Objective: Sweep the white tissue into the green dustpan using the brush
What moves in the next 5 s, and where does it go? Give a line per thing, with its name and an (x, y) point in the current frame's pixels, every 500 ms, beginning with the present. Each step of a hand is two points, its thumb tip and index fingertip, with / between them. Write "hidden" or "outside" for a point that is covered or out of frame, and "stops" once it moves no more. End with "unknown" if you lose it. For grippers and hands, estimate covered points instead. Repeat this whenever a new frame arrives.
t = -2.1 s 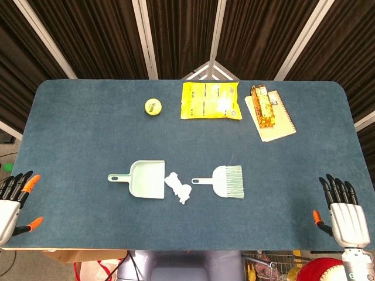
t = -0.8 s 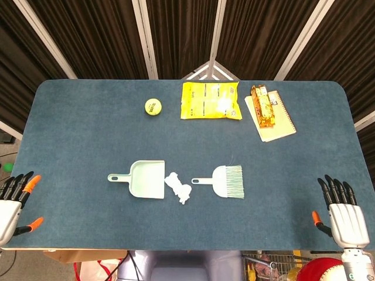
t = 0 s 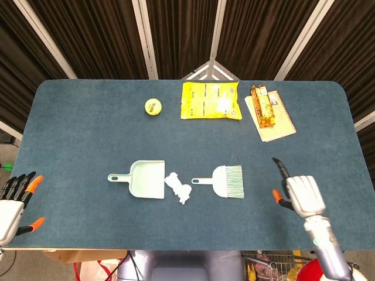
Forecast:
small green brush: (221, 181) (221, 181) (221, 181) (221, 181) (221, 181) (222, 182) (223, 183) (221, 178) (221, 174) (224, 172) (225, 172)
left robot hand: (44, 218)/(42, 176) (45, 218)/(44, 176) (45, 218)/(43, 176) (45, 218)/(43, 176) (45, 218)/(44, 176) (45, 218)/(44, 176) (46, 218)/(44, 176) (53, 216)/(53, 173) (73, 203)/(79, 162) (97, 192)/(104, 158) (112, 188)/(118, 163)
right robot hand: (274, 190)/(273, 158) (231, 187)/(226, 168) (213, 189)/(209, 172) (208, 189)/(205, 174) (206, 188)/(203, 174) (205, 186)/(204, 175) (206, 187)/(204, 177) (206, 182)/(205, 171) (209, 176)/(209, 165) (212, 173)/(212, 163) (214, 172)/(214, 162)

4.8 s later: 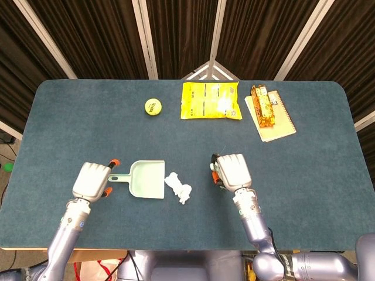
green dustpan: (141, 179) (141, 179) (141, 179) (142, 181) (148, 183) (153, 185) (152, 185) (153, 185) (156, 186) (159, 187) (161, 188)
small green brush: (225, 172) (226, 172) (227, 173) (226, 173) (227, 172) (235, 171) (239, 177) (226, 187) (201, 195) (183, 196) (200, 177)
crumpled white tissue: (178, 188) (178, 188) (178, 188) (178, 188) (179, 188) (179, 188) (178, 188) (178, 188) (169, 189) (158, 188) (163, 188)
left robot hand: (111, 188)/(118, 163) (113, 186)/(117, 164) (115, 185)/(118, 166) (118, 184)/(120, 170) (124, 183)/(126, 173) (129, 184)/(130, 176) (128, 184)/(130, 176) (128, 184)/(130, 176) (132, 185)/(133, 177) (135, 186)/(137, 178) (137, 187)/(138, 179)
right robot hand: (214, 172)/(213, 162) (215, 173)/(214, 162) (215, 173)/(214, 162) (215, 173)/(214, 163) (216, 172)/(215, 162) (225, 171)/(224, 160) (230, 177)/(229, 166) (217, 189)/(216, 178) (192, 197)/(190, 186) (171, 199)/(168, 188) (189, 179)/(188, 167)

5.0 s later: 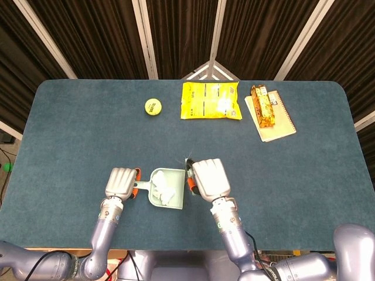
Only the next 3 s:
small green brush: (200, 177) (208, 187) (196, 197) (190, 195) (206, 184) (224, 180) (227, 180)
left robot hand: (137, 187)/(138, 179) (137, 187)/(138, 179) (138, 188)/(140, 180) (140, 188)/(142, 180) (140, 188)/(141, 179) (135, 189)/(138, 168) (126, 184)/(128, 160)
right robot hand: (189, 179)/(188, 167) (199, 188)/(197, 177) (185, 200)/(183, 188) (176, 197)/(175, 187) (190, 180)/(190, 172) (201, 171)/(202, 163) (216, 166)/(216, 158)

